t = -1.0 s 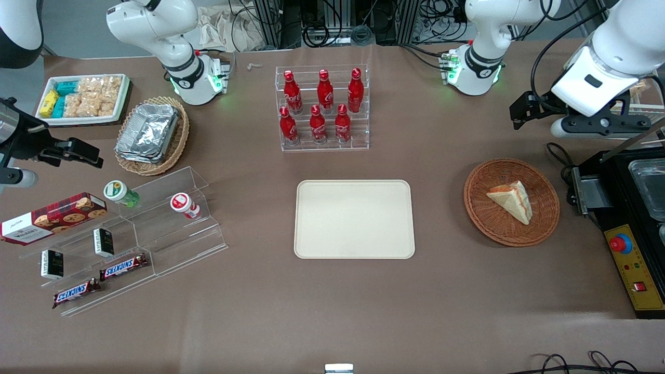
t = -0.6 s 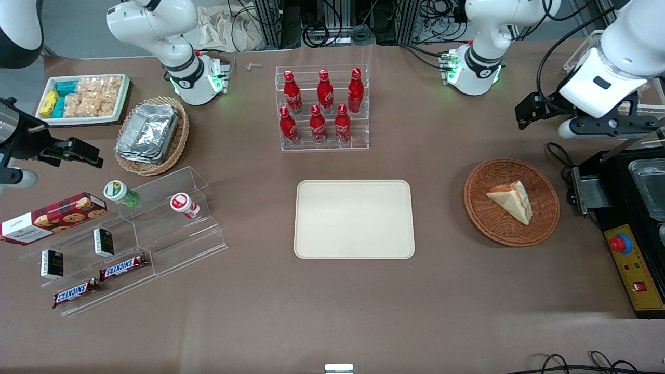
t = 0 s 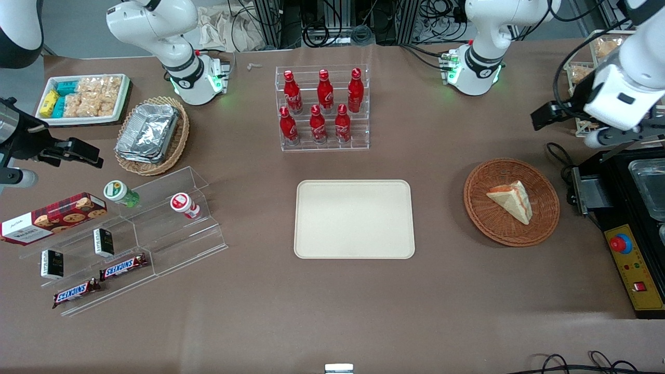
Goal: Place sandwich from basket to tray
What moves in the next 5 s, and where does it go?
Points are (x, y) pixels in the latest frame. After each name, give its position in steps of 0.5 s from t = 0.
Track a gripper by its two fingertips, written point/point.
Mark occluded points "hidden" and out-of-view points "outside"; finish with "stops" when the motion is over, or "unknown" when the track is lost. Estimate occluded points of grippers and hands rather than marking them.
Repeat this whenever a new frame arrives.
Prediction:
triangular sandwich: (512, 201) (512, 201) (512, 201) (512, 201) (512, 201) (512, 201) (513, 201) (517, 195) (525, 180) (463, 175) (422, 179)
gripper: (537, 128)/(577, 118) (539, 136)/(569, 120) (529, 158)/(553, 138) (512, 188)/(532, 167) (512, 195)/(530, 174) (513, 199)/(530, 178) (509, 202)/(525, 183) (516, 196)/(522, 190) (526, 173)/(532, 170) (458, 161)/(465, 161) (420, 163)/(427, 163)

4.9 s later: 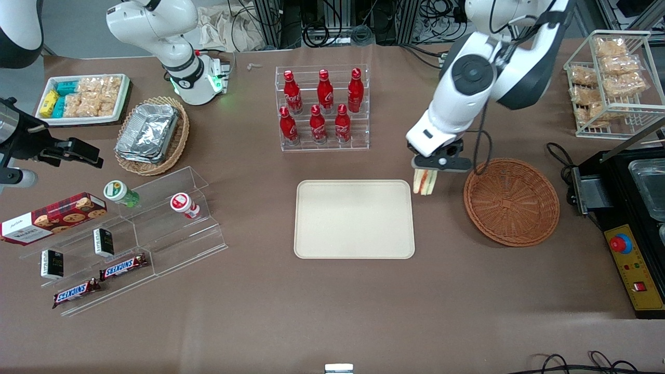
triangular sandwich: (425, 175) (407, 198) (399, 210) stops
gripper: (423, 159)/(430, 160) (404, 185)/(410, 186) (399, 199)/(405, 199) (398, 204)/(404, 204) (394, 205)/(407, 206) (387, 205)/(415, 205) (383, 203)/(413, 202) (387, 184)/(419, 181) (437, 163)/(474, 160) (481, 163)/(521, 162) (505, 157)/(546, 161)

